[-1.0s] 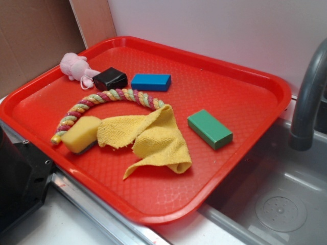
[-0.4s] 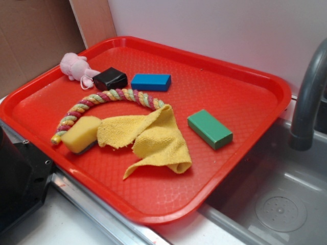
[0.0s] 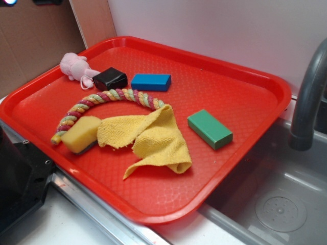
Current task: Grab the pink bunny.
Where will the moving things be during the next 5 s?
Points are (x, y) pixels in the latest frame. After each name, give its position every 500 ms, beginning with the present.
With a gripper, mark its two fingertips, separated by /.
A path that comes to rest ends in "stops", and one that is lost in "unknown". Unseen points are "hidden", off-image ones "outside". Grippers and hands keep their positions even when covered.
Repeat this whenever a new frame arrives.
pink plush bunny: (78, 69) (78, 69) (79, 69) (89, 63) (86, 60) (74, 67) (76, 65) (76, 65) (76, 65) (77, 63) (79, 62)
robot's right gripper: (19, 8)/(56, 7) (56, 33)/(95, 24) (70, 68)/(104, 60) (82, 78)/(114, 71) (81, 76)/(102, 73) (72, 40)/(82, 40) (61, 7)/(74, 7) (46, 27)/(79, 26) (51, 50)/(85, 46) (59, 69)/(90, 63) (77, 71)/(100, 69)

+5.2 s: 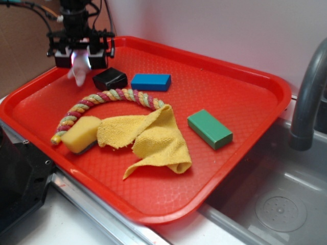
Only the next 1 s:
pink plush bunny: (80, 61) (67, 24) (59, 2)
robot's right gripper: (80, 63)/(102, 63) (80, 13)/(105, 15) outside

